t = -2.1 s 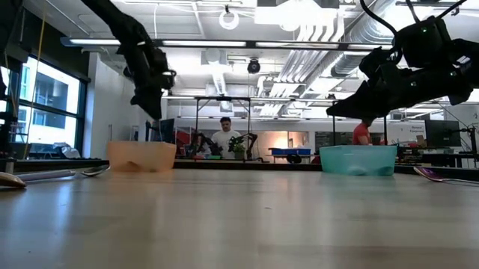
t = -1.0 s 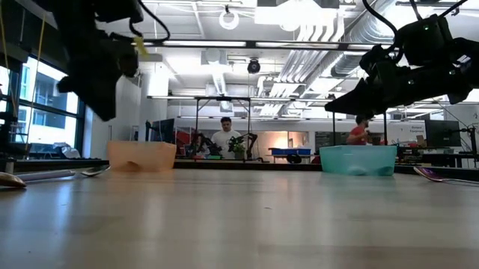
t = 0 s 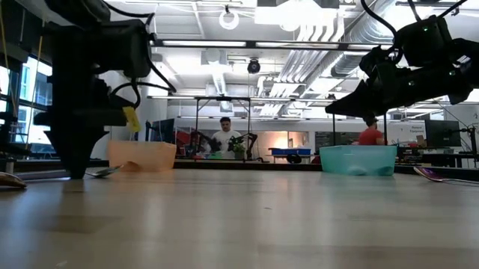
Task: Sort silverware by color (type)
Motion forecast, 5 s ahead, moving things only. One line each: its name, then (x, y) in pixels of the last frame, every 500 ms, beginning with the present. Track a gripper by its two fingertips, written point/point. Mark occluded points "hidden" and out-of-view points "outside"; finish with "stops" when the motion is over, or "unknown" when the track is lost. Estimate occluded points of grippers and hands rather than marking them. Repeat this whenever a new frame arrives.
silver spoon with gray handle: (72, 174) (172, 176) (254, 177) (260, 176) (260, 176) (265, 176) (266, 176) (256, 176) (249, 176) (252, 176) (263, 178)
robot's left gripper: (71, 182)/(74, 183) (173, 145)/(174, 145) (189, 135)/(189, 134) (214, 109)/(214, 109) (208, 123)/(208, 123) (210, 139)/(210, 139) (207, 147)/(207, 147) stops
robot's right gripper: (325, 109)/(325, 109) (325, 106)/(325, 106) (320, 104)/(321, 107) (279, 121)/(286, 126) (241, 166)/(250, 167) (243, 184)/(245, 184) (256, 149)/(256, 149) (268, 129)/(271, 130) (251, 175)/(264, 179) (257, 170)/(268, 172) (247, 178)/(259, 180)

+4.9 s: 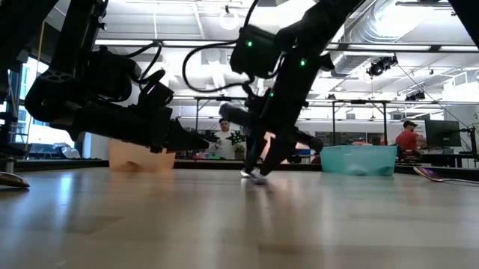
silver spoon with gray handle: (254, 176) (285, 177) (299, 177) (310, 157) (317, 157) (322, 164) (327, 171) stops
robot's right gripper: (247, 172)/(258, 175) (273, 185)/(284, 185) (293, 189)/(296, 189) (291, 164)/(291, 164) (331, 114)/(331, 114) (322, 122)/(324, 122) (331, 149)/(329, 145) (336, 164)/(332, 159) (351, 175)/(346, 169) (348, 178)/(345, 175) (344, 179)/(340, 172)

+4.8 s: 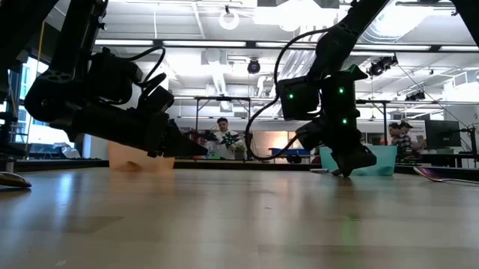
silver spoon with gray handle: (328, 172) (328, 172) (316, 167) (335, 122) hidden hidden hidden hidden hidden hidden hidden
robot's left gripper: (207, 153)/(207, 153) (207, 153)/(207, 153) (207, 153)/(207, 153) (207, 153)/(207, 153) (208, 152)/(208, 152) (208, 152)/(208, 152) (208, 153)/(208, 153) (209, 153)/(209, 153) (208, 153)/(208, 153) (116, 155)/(116, 155) outside
robot's right gripper: (345, 179)/(342, 173) (341, 179)/(339, 175) (330, 169)/(330, 169) (329, 114)/(329, 114) (349, 103)/(349, 103) (362, 145)/(362, 145) (337, 118)/(340, 115) (290, 105)/(291, 105) (304, 104)/(304, 104) (303, 103)/(303, 103) (299, 93)/(299, 93)

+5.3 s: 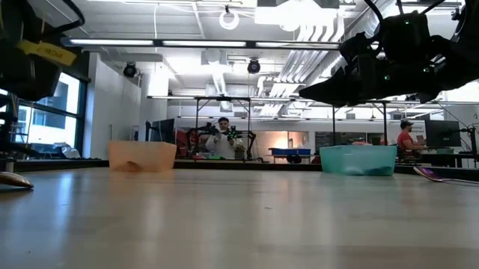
gold spoon: (10, 181) (63, 170) (115, 159) (185, 100) (199, 68) (201, 67) (224, 66) (355, 66) hidden hidden hidden
robot's left gripper: outside outside (136, 162)/(136, 162) (207, 91)/(207, 90) (210, 48)/(210, 48) (211, 50)/(211, 50) (212, 67)/(211, 62) (211, 92)/(211, 90) (210, 94)/(210, 94) stops
robot's right gripper: (299, 93)/(299, 93) (299, 93)/(299, 93) (298, 99)/(298, 99) (274, 105)/(274, 106) (203, 71)/(206, 83) (182, 75)/(183, 77) (208, 89)/(208, 89) (311, 73)/(311, 73) outside outside outside

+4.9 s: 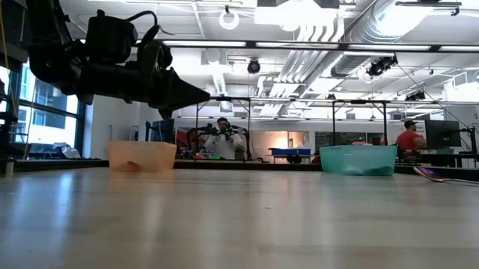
iridescent purple spoon: (448, 178) (448, 178) (448, 178) (448, 178) (441, 178) (394, 164) (305, 104) (284, 52) (284, 46) (284, 39) (283, 39)
robot's left gripper: (210, 97)/(210, 96) (210, 98)/(210, 98) (209, 102)/(209, 102) (209, 104)/(209, 104) (208, 107)/(208, 107) (208, 106)/(208, 106) (216, 80)/(215, 78) (246, 59)/(244, 47) (281, 43)/(280, 25) (288, 26)/(288, 17) (288, 22)/(288, 21)
robot's right gripper: outside outside outside (456, 178)/(473, 177) (443, 188)/(449, 187) (381, 172)/(381, 172) (296, 100)/(296, 100) (280, 37)/(280, 37) (282, 17)/(282, 17) (282, 14)/(282, 14) (282, 11)/(282, 11)

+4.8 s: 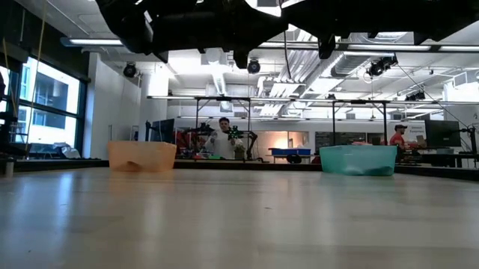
iridescent purple spoon: (284, 37) (281, 43) (210, 68) (177, 103) (144, 137) (146, 131) (148, 131) (145, 136) (145, 139) hidden hidden
robot's left gripper: (288, 22)/(288, 21) (285, 34)/(285, 34) (221, 81)/(221, 81) (156, 110)/(156, 110) (148, 137)/(148, 136) (149, 130)/(149, 129) (153, 126)/(154, 126) (149, 136)/(149, 136) (148, 137)/(150, 137) (165, 123)/(166, 122) (211, 80)/(211, 79)
robot's right gripper: (282, 12)/(282, 12) (282, 9)/(281, 15) (284, 40)/(284, 46) (289, 64)/(289, 67) (290, 65)/(290, 67) (290, 65)/(290, 67) (291, 69)/(291, 71) (291, 69)/(291, 71) (291, 66)/(290, 68) (290, 63)/(290, 63) (308, 68)/(308, 68)

